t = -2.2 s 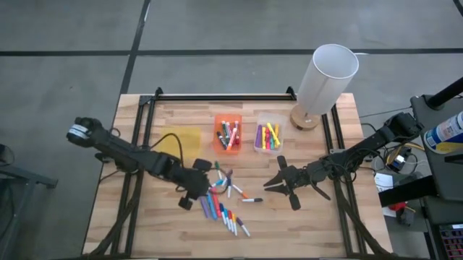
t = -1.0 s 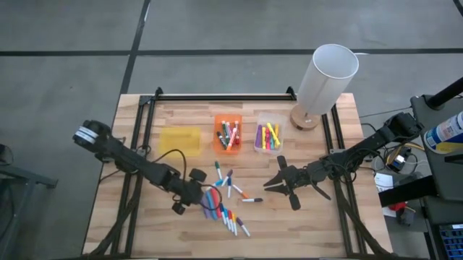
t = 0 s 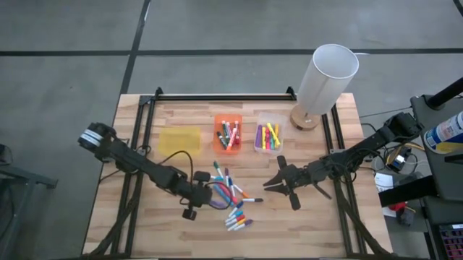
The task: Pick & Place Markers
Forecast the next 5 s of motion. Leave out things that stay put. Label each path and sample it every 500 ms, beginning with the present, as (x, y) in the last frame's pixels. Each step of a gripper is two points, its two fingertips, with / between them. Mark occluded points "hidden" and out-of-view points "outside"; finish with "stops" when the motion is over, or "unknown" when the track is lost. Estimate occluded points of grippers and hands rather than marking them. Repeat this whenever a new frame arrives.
purple highlighter: (214, 203) (224, 190) (231, 183) (232, 183) (233, 183) (234, 183) (240, 177) (261, 140) (269, 131) (270, 133) (271, 135)
robot's left gripper: (209, 200)/(209, 203) (220, 190)/(219, 192) (223, 181)/(223, 184) (224, 181)/(224, 184) (224, 182)/(224, 184) (224, 182)/(224, 184) (225, 168)/(226, 177) (223, 164)/(224, 174) (222, 165)/(224, 174) (222, 165)/(224, 174) (219, 172)/(218, 181)
robot's right gripper: (264, 189)/(263, 186) (260, 188)/(259, 182) (244, 189)/(245, 178) (240, 187)/(241, 177) (241, 187)/(241, 177) (239, 186)/(239, 183) (244, 182)/(244, 179) (269, 143)/(271, 141) (272, 136)/(275, 135) (270, 140)/(277, 136) (265, 147)/(273, 140)

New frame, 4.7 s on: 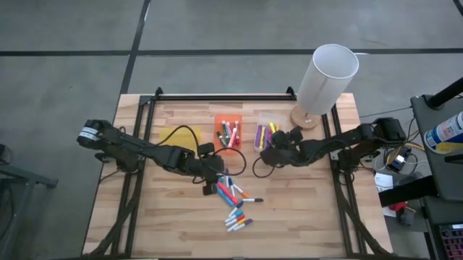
blue highlighter: (224, 196) (224, 196) (224, 196) (227, 194) (231, 191) (234, 188) (238, 185) (241, 185) stops
white marker with orange cap: (241, 191) (241, 191) (241, 191) (243, 190) (248, 188) (253, 186) stops
robot's left gripper: (222, 165)/(223, 174) (218, 175)/(216, 184) (220, 188)/(217, 196) (220, 191)/(218, 195) (221, 191)/(221, 193) (226, 187)/(226, 189) (230, 183)/(229, 186) (232, 182)/(231, 185) (232, 183)/(232, 185) (232, 182)/(232, 185) (233, 173)/(233, 181)
robot's right gripper: (267, 141)/(275, 135) (264, 154)/(271, 145) (260, 158)/(268, 149) (260, 158)/(267, 149) (260, 158)/(267, 149) (258, 167)/(264, 157) (255, 182)/(257, 170) (252, 195)/(252, 182) (245, 191)/(246, 180) (245, 188)/(245, 185) (246, 185)/(246, 182)

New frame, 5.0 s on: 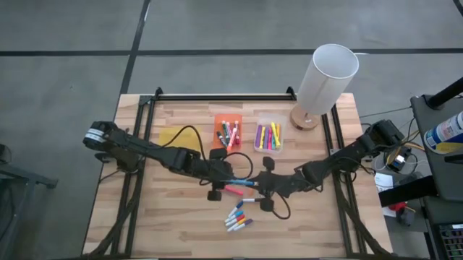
blue highlighter: (243, 182) (255, 152) (271, 136) stops
pink highlighter: (232, 189) (231, 193) (232, 188) (231, 191) (231, 191) (232, 190) (231, 192) (234, 192) (239, 190) (243, 187) (247, 184)
robot's left gripper: (233, 173)/(233, 181) (233, 170)/(233, 178) (231, 170)/(231, 178) (231, 170)/(231, 178) (229, 170)/(229, 179) (226, 178)/(225, 186) (221, 186)/(220, 194) (223, 189)/(222, 191) (228, 187)/(227, 190) (235, 181)/(234, 184) (240, 180)/(239, 183)
robot's right gripper: (246, 185)/(246, 182) (258, 156)/(260, 154) (272, 141)/(274, 140) (272, 139)/(278, 136) (269, 149)/(278, 142) (261, 160)/(268, 150) (259, 162)/(266, 152) (260, 164)/(267, 154) (260, 176)/(264, 165) (250, 194)/(251, 182) (251, 190)/(252, 178)

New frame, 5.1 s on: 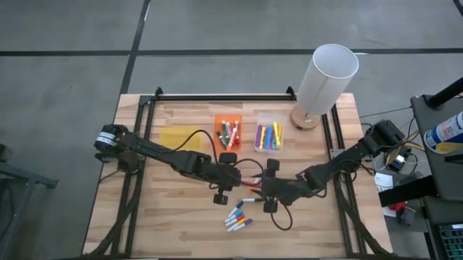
pink highlighter: (247, 183) (247, 183) (248, 178) (255, 163) (267, 141) stops
robot's left gripper: (239, 180)/(239, 183) (239, 180)/(239, 183) (239, 172)/(239, 180) (239, 166)/(239, 176) (237, 167)/(238, 176) (236, 167)/(237, 177) (235, 178)/(237, 187) (235, 193)/(237, 200) (233, 198)/(236, 206) (232, 198)/(234, 206) (224, 197)/(225, 205)
robot's right gripper: (251, 189)/(252, 178) (251, 187)/(251, 181) (250, 186)/(250, 183) (257, 166)/(258, 164) (269, 142)/(271, 141) (268, 142)/(275, 137) (265, 155)/(272, 149) (265, 175)/(268, 166) (260, 207)/(261, 197) (260, 206)/(260, 197) (256, 198)/(256, 197)

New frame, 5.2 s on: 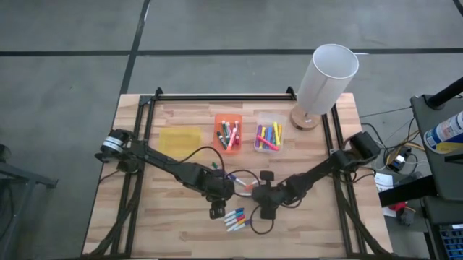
white marker with black cap: (249, 195) (239, 200) (237, 199) (237, 198) (231, 191) hidden hidden hidden hidden hidden (177, 146)
robot's left gripper: (225, 195)/(226, 204) (233, 196)/(233, 205) (235, 194)/(235, 204) (235, 197)/(235, 200) (231, 191)/(231, 194) (204, 156)/(204, 157) (178, 138)/(179, 140) (176, 138)/(177, 140) (178, 138)/(182, 143) (201, 149)/(205, 154) (220, 174)/(221, 181)
robot's right gripper: (255, 196)/(255, 195) (248, 201)/(248, 200) (244, 201)/(244, 200) (243, 199)/(243, 198) (243, 204)/(243, 197) (244, 207)/(244, 195) (244, 207)/(244, 195) (244, 207)/(244, 195) (246, 206)/(246, 194) (254, 193)/(254, 183) (257, 191)/(257, 182)

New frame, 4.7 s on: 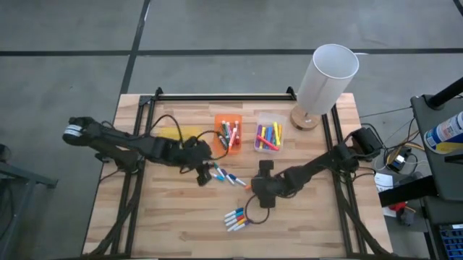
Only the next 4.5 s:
white marker with orange cap: (253, 186) (254, 187) (254, 192) (253, 193) (253, 195) (247, 193) (239, 188) (233, 184) (230, 182) (226, 179)
robot's left gripper: (212, 159)/(215, 165) (220, 177)/(221, 184) (222, 177)/(222, 184) (222, 177)/(223, 184) (222, 177)/(223, 184) (222, 175)/(223, 183) (224, 177)/(225, 185) (225, 177)/(225, 185) (225, 177)/(225, 185) (225, 176)/(225, 178)
robot's right gripper: (255, 188)/(255, 178) (257, 190)/(257, 185) (257, 191)/(257, 191) (257, 195)/(257, 193) (258, 195)/(258, 194) (251, 194)/(251, 193) (238, 191)/(238, 190) (233, 184)/(233, 183) (230, 180)/(230, 179) (228, 181)/(228, 179)

